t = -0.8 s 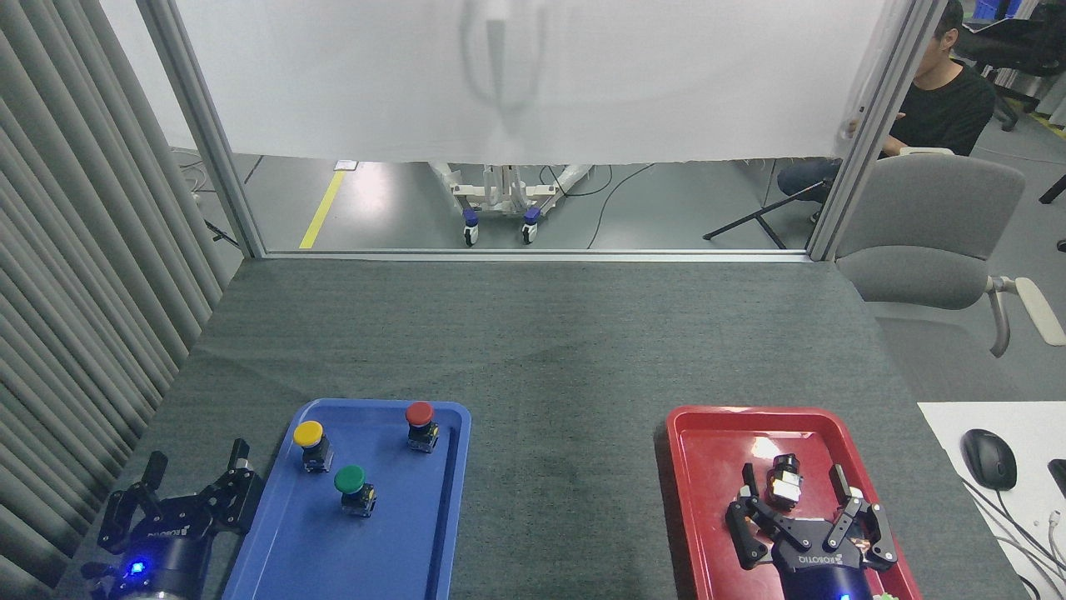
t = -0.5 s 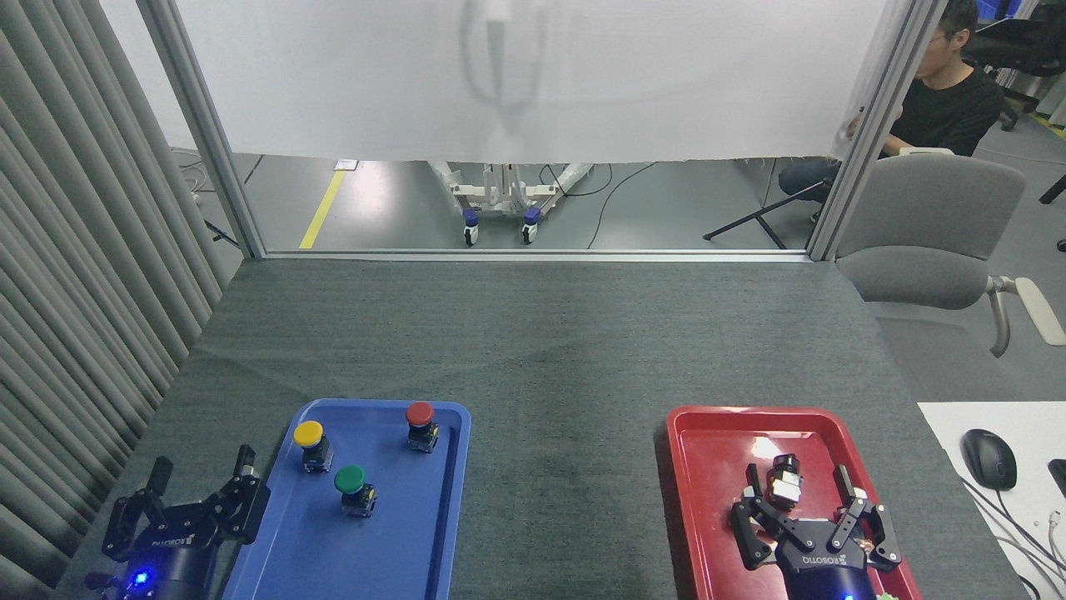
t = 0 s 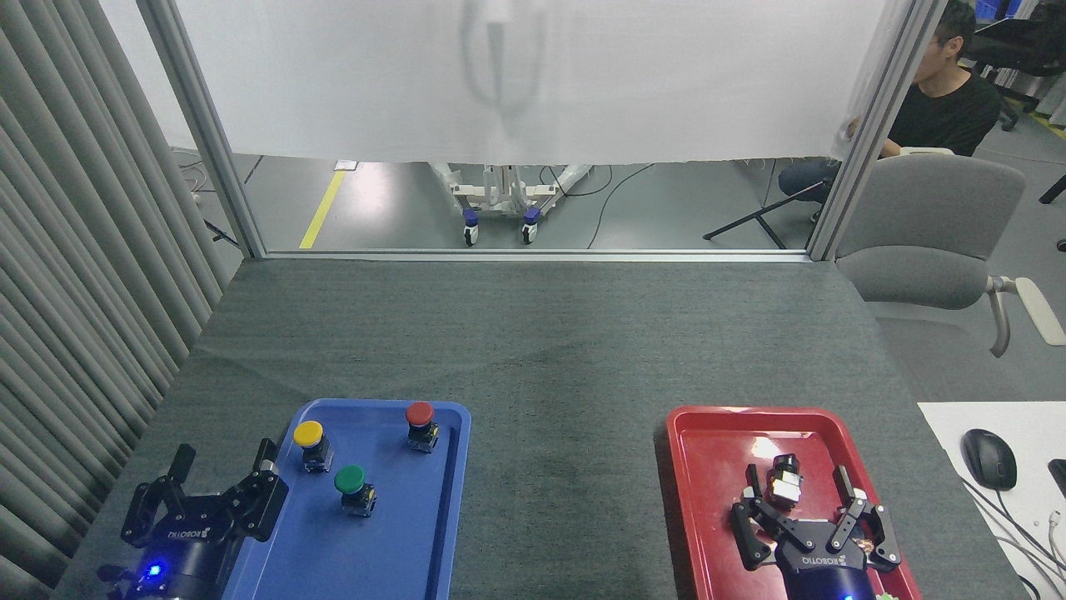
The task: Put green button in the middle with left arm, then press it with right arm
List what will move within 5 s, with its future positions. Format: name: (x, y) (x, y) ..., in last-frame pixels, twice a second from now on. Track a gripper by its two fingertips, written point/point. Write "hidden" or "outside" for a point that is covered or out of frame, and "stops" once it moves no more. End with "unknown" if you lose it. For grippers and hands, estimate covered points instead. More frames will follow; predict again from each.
robot's left gripper: (188, 442)/(262, 436) (192, 441)/(266, 437) (199, 444)/(272, 442) (202, 448)/(274, 446) (203, 449)/(275, 446) (218, 455)/(290, 456) (221, 458)/(293, 459) (221, 458)/(293, 459) (283, 477)/(350, 481) (323, 495)/(387, 498) (333, 486)/(382, 487)

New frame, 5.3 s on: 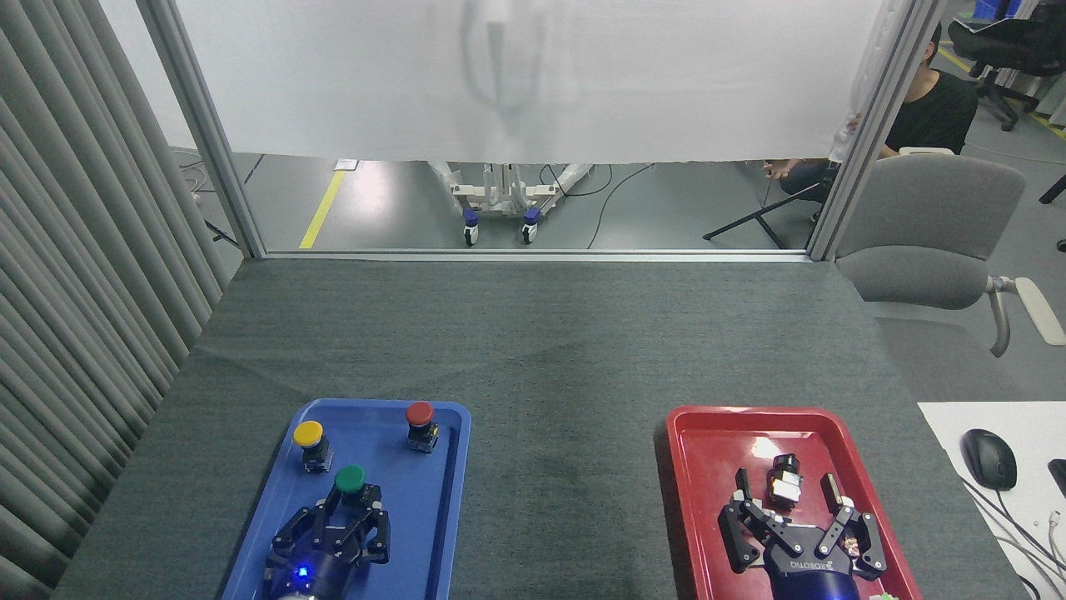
green push button: (355, 492) (373, 470) (545, 455) (563, 470) (554, 481) stops
robot's left gripper: (349, 481)/(364, 482) (380, 462)/(380, 462) (553, 444)/(553, 444) (572, 463)/(572, 463) (532, 466)/(573, 489) (517, 446)/(575, 474) (292, 443)/(362, 451) (166, 490)/(244, 489) (158, 487)/(234, 480) (194, 474)/(266, 468) (203, 472)/(273, 466)
robot's right gripper: (822, 476)/(744, 473) (820, 473)/(741, 470) (820, 474)/(741, 472) (827, 474)/(748, 472) (784, 467)/(731, 468) (735, 471)/(735, 471) (684, 460)/(684, 460) (604, 445)/(604, 445) (561, 462)/(561, 462) (560, 461)/(559, 461) (631, 439)/(584, 447)

